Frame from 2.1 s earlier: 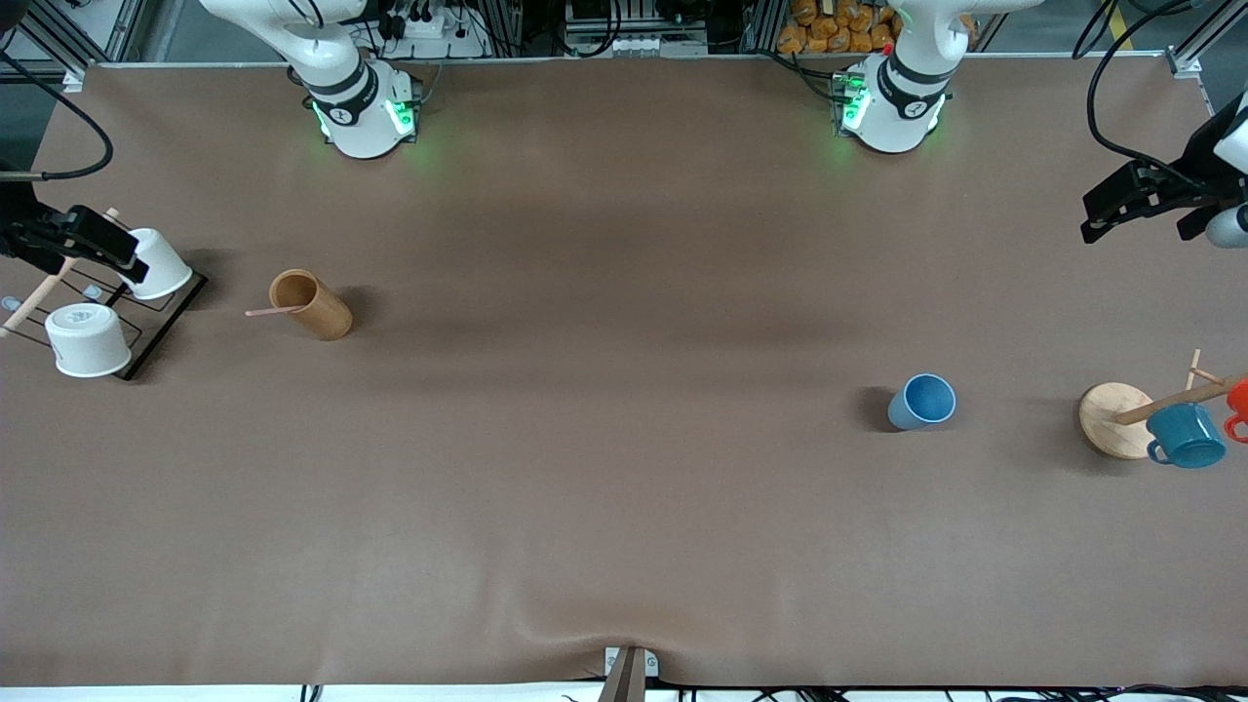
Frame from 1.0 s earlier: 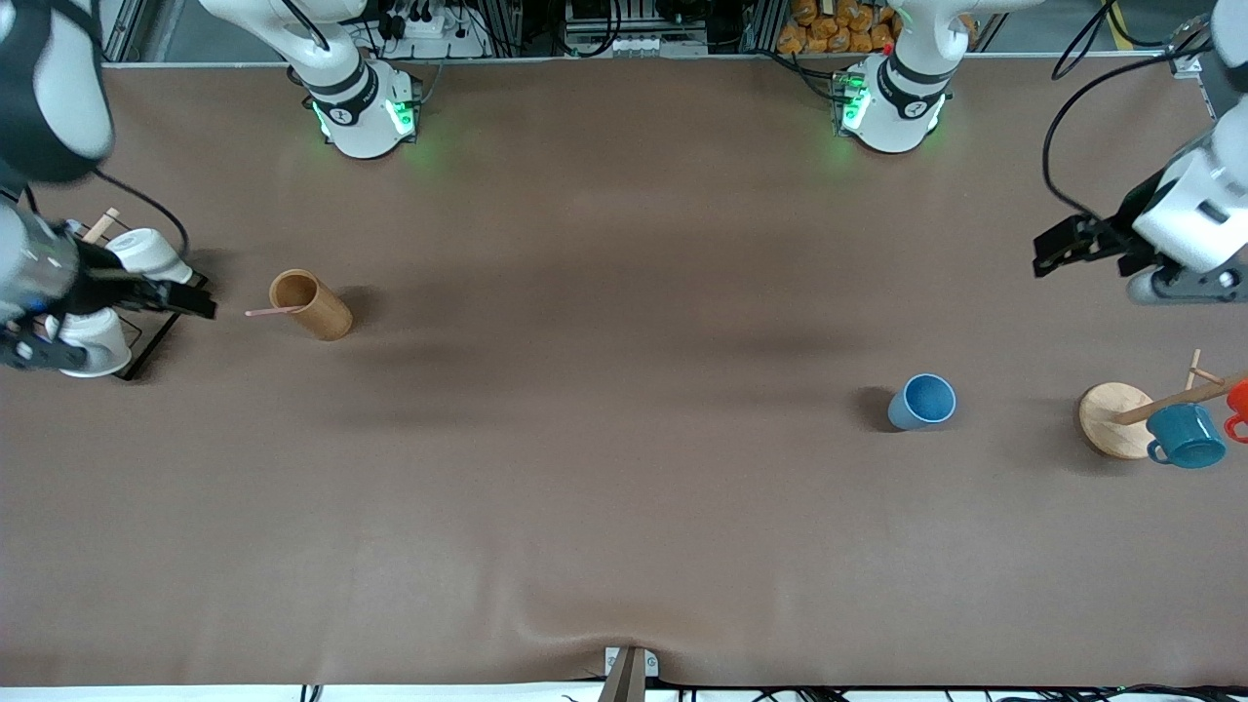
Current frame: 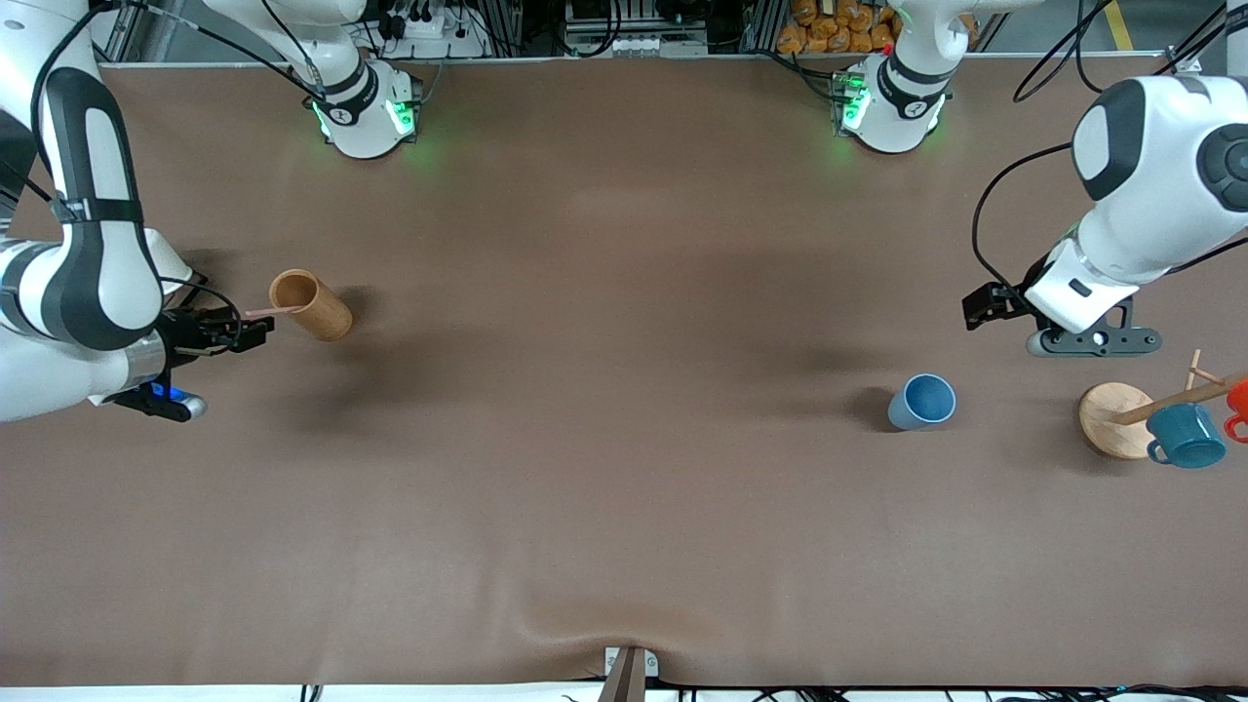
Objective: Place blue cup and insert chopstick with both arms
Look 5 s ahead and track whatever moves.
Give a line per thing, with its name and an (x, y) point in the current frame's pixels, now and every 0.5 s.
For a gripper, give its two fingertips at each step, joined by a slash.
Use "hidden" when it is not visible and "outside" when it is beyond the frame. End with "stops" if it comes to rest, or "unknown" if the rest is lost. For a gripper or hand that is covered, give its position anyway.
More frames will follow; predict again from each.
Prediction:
blue cup: (922, 402) (922, 402) (922, 402) (922, 402) (922, 402) (922, 402) (922, 402) (886, 395) (824, 385) (762, 372) (698, 350)
pink chopstick: (285, 310) (286, 310) (289, 309) (286, 303) (267, 287) (255, 276) (309, 283) (347, 289) (365, 292) (387, 293) (418, 286)
robot's left gripper: (972, 326)/(1037, 325) (959, 348)/(1021, 348) (950, 368)/(1011, 368) (939, 386)/(997, 386) (933, 396)/(990, 396) (927, 400)/(982, 400) (917, 408)/(970, 407) (929, 411)/(950, 410) (896, 416)/(899, 416) (769, 373)/(771, 373) (669, 342)/(672, 342)
robot's right gripper: (229, 312)/(269, 322) (252, 312)/(272, 317) (260, 307)/(268, 309) (257, 305)/(262, 306) (224, 281)/(230, 282) (188, 252)/(196, 253) (272, 257)/(280, 258) (304, 261)/(311, 264) (329, 261)/(336, 264) (348, 266)/(354, 270) (386, 264)/(392, 268)

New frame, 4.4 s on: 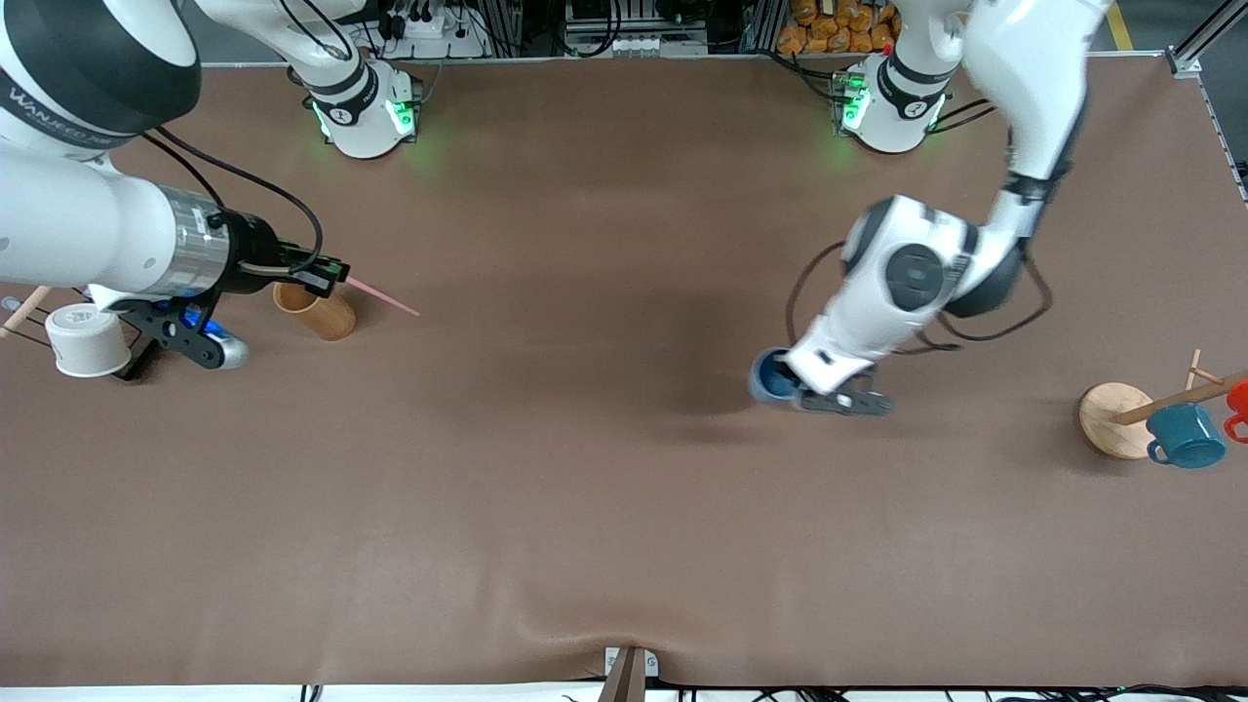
blue cup: (776, 376) (711, 355) (647, 333) (610, 318) hidden (616, 314) stops
pink chopstick: (380, 294) (411, 287) (442, 281) (460, 277) (470, 277) (516, 273) (568, 277) (589, 287) (590, 301) (591, 312) (591, 312)
robot's left gripper: (798, 384)/(801, 384) (684, 347)/(687, 346) (646, 332)/(648, 332) (625, 321)/(635, 320) (605, 328)/(652, 320) (653, 339)/(712, 321) (764, 351)/(828, 328) (866, 343)/(937, 326) (1000, 309)/(1083, 305) (1054, 274)/(1140, 270) (1060, 261)/(1144, 257)
robot's right gripper: (340, 268)/(346, 271) (379, 263)/(385, 267) (406, 251)/(411, 256) (427, 250)/(432, 254) (436, 250)/(440, 255) (486, 246)/(490, 252) (545, 245)/(549, 250) (582, 246)/(586, 251) (593, 248)/(601, 260) (552, 227)/(580, 279) (395, 226)/(435, 280)

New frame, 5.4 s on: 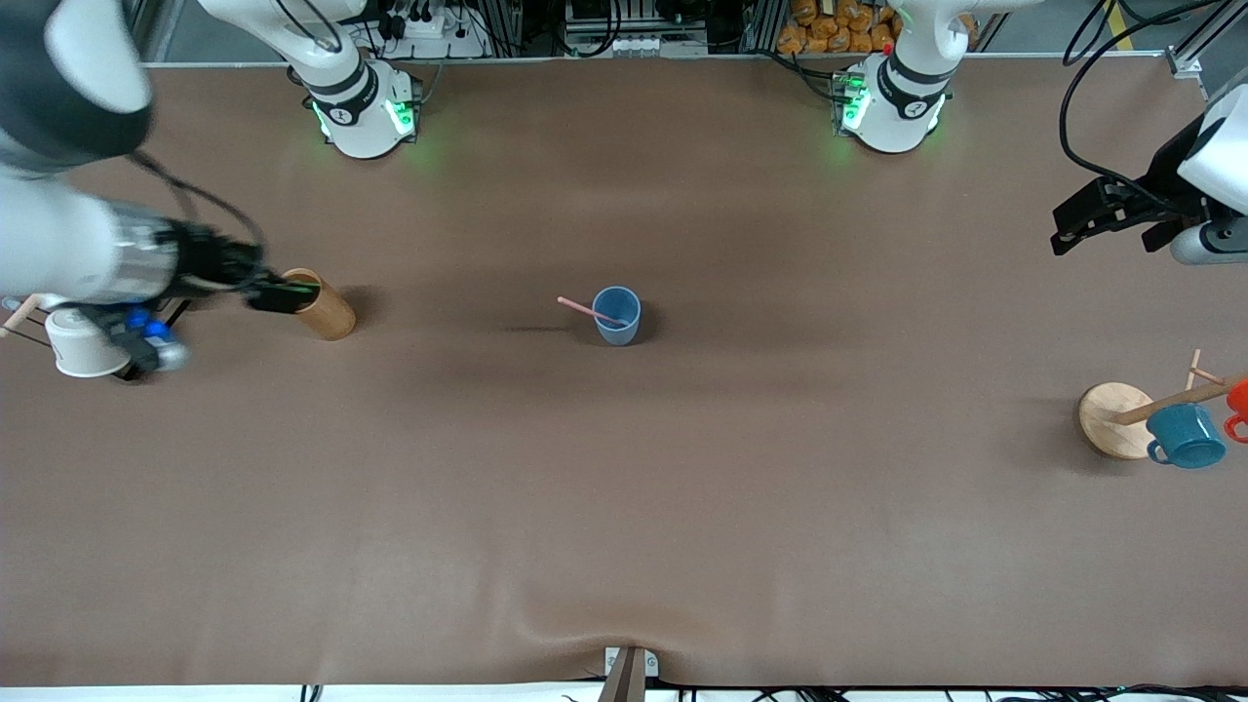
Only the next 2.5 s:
robot's right gripper: (263, 255)/(316, 292) (124, 288)/(191, 295) (113, 242)/(184, 244) (98, 242)/(171, 244) (92, 274)/(168, 276) (89, 265)/(166, 265)

